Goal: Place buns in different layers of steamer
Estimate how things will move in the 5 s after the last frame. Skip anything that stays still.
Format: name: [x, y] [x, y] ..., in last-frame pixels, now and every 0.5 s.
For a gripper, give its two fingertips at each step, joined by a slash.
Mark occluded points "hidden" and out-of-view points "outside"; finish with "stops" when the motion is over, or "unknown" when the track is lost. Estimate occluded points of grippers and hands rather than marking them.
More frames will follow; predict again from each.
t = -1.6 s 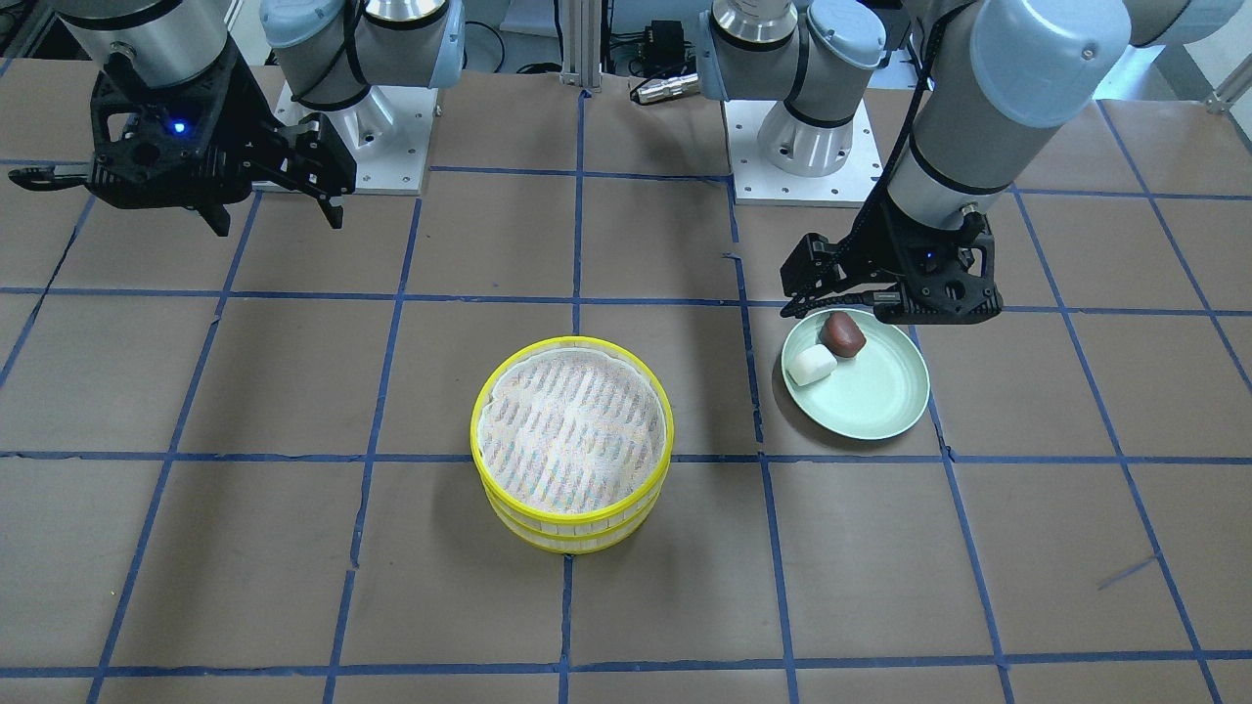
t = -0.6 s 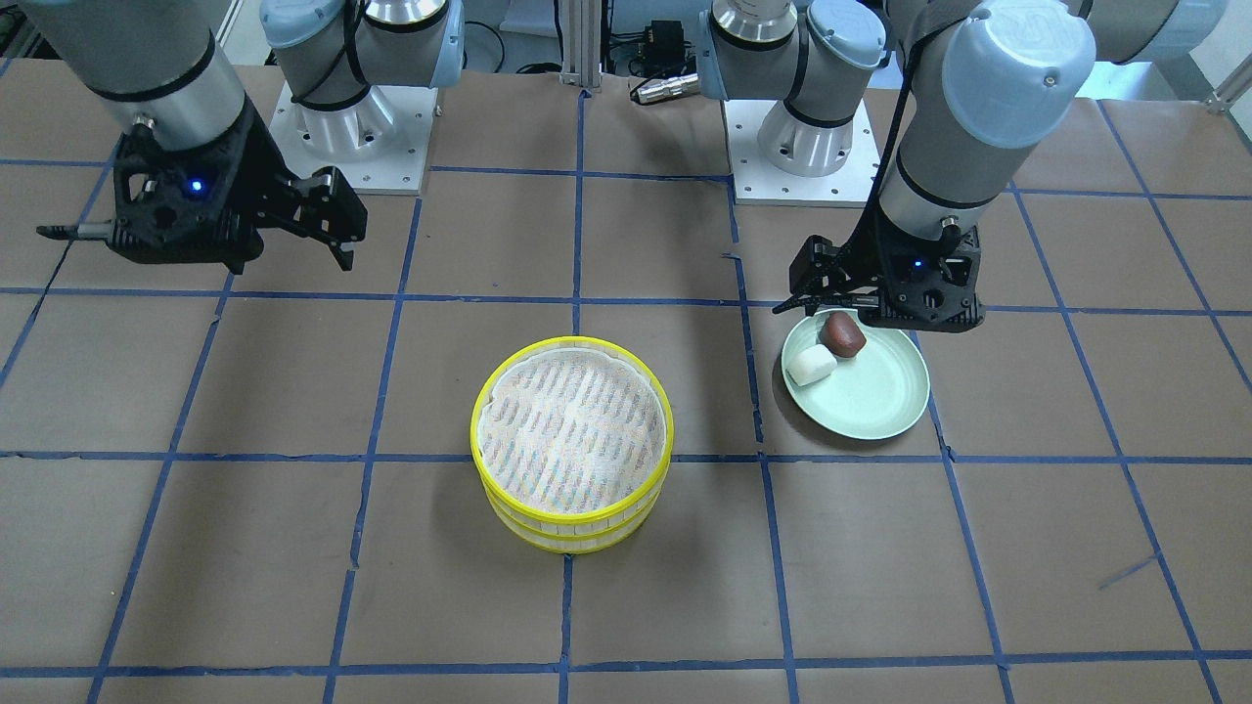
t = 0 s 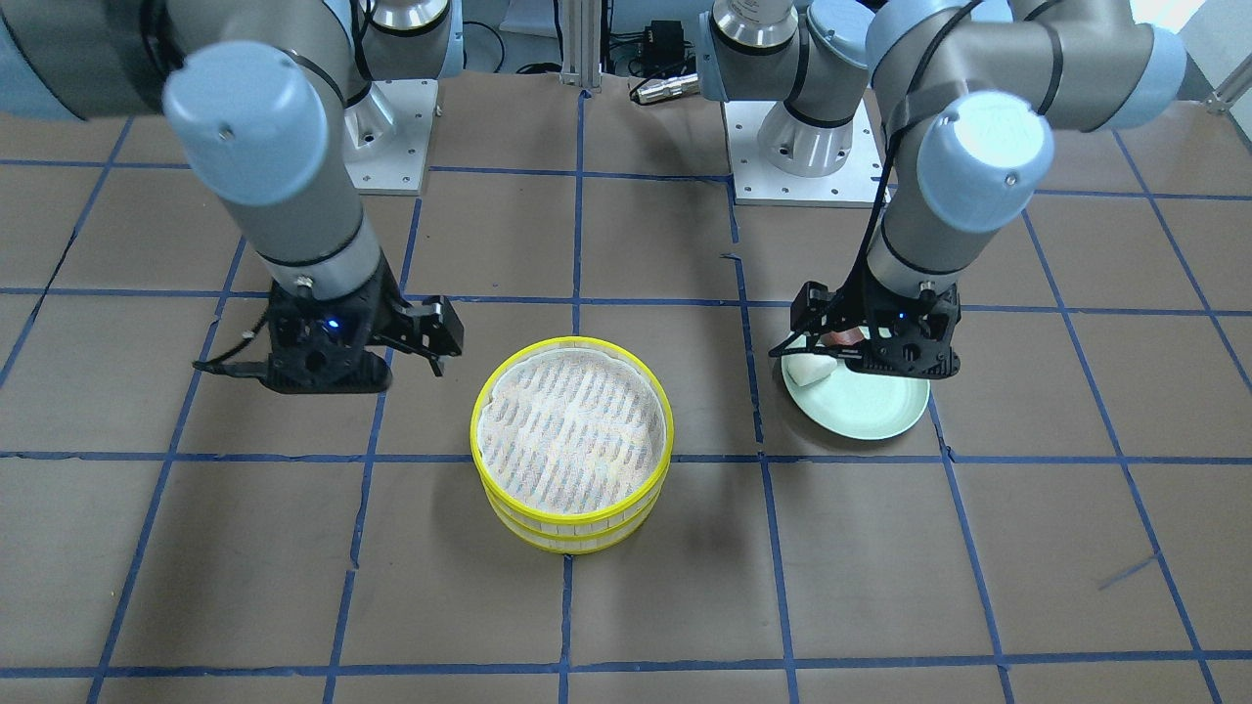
yellow steamer layer with cloth liner: [571, 436] [571, 436] [571, 436] [576, 433] [513, 408] [440, 382] [356, 310] [265, 211] [241, 208] stops
robot's left gripper: [887, 363]/[811, 359] [892, 373]/[815, 369] [883, 371]/[809, 366] [865, 380]/[796, 374] [849, 379]/[796, 375] [827, 380]/[824, 379] [844, 363]/[805, 362] [857, 351]/[791, 349] [856, 348]/[791, 346] [854, 346]/[809, 345] [837, 356]/[834, 356]
robot's right gripper: [470, 396]/[384, 394] [512, 423]/[434, 419] [500, 424]/[455, 422] [481, 421]/[473, 421] [455, 387]/[448, 387] [331, 367]/[323, 367] [206, 306]/[196, 306] [138, 189]/[127, 189] [114, 190]/[104, 189] stops

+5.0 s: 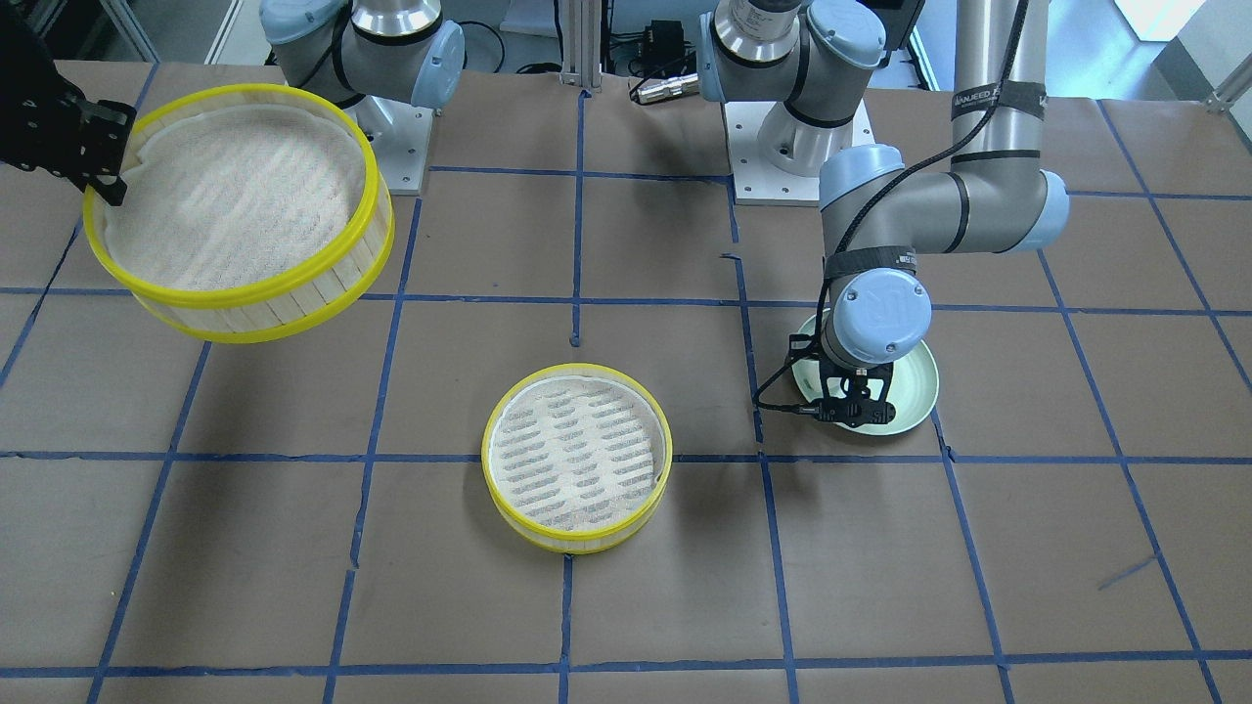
yellow steamer layer with cloth liner: [239, 213] [240, 213] [240, 213] [241, 214] [241, 215] [245, 218] [261, 229] [382, 318] [497, 402] [523, 412] [550, 422]
white bun: hidden hidden [796, 415] [718, 428] [612, 446] [554, 450] [550, 440] hidden hidden hidden hidden
robot's left gripper: [836, 354]/[833, 354] [856, 382]/[854, 382] [842, 391]/[840, 391] [684, 411]/[682, 411] [595, 427]/[586, 427] [623, 418]/[566, 417] [776, 396]/[697, 388] [879, 345]/[809, 338] [899, 334]/[833, 329] [891, 334]/[829, 332] [881, 336]/[828, 334]
robot's right gripper: [117, 195]/[107, 194] [117, 195]/[107, 194] [118, 195]/[108, 195] [119, 196]/[109, 196] [119, 197]/[109, 196] [119, 198]/[109, 197] [144, 210]/[134, 209] [318, 339]/[309, 338] [442, 410]/[434, 410] [465, 414]/[457, 414] [477, 412]/[470, 412]

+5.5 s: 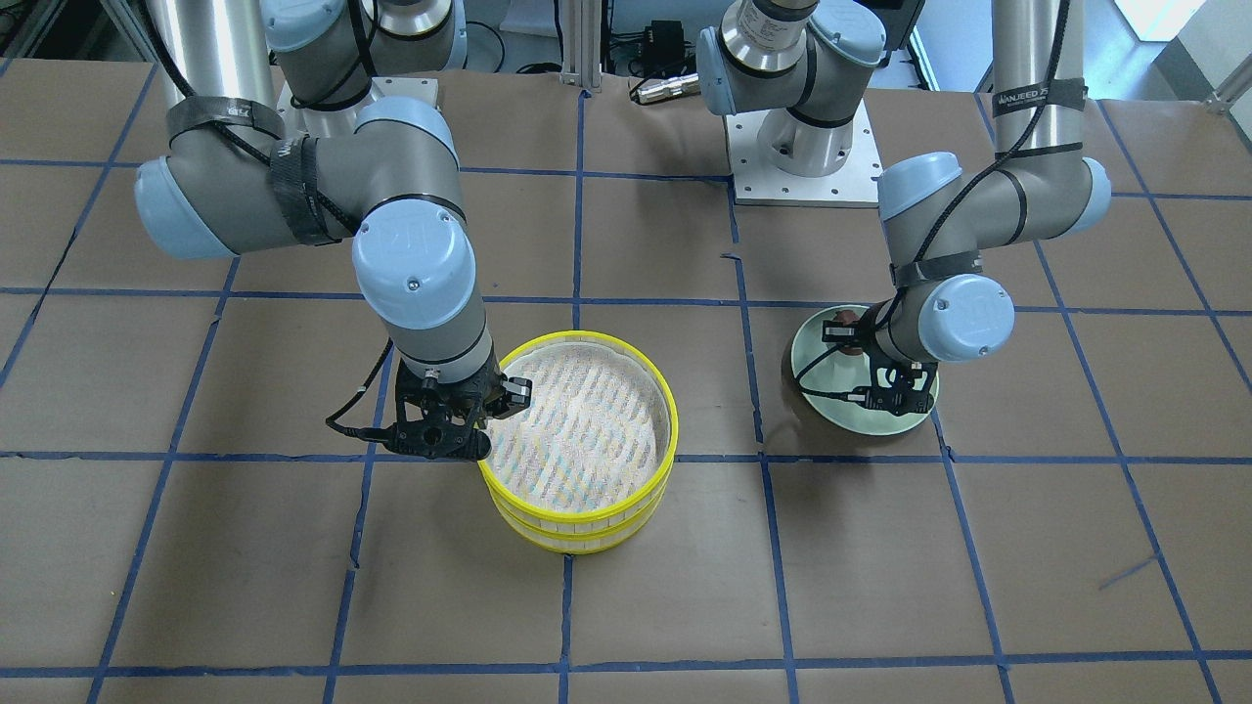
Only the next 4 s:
brown bun: [847, 330] [819, 350] [792, 370] [725, 389] [644, 408] [619, 431] [647, 446] stops
robot's left gripper: [864, 341]/[846, 340] [883, 368]/[874, 367] [816, 369]/[809, 369] [708, 384]/[701, 385] [608, 410]/[600, 412] [611, 420]/[553, 432] [659, 429]/[578, 428] [800, 382]/[715, 367] [909, 306]/[814, 292]
robot's right gripper: [480, 418]/[473, 417] [480, 417]/[473, 416] [488, 414]/[464, 412] [464, 408]/[386, 403] [354, 279]/[255, 276] [332, 211]/[226, 211] stops

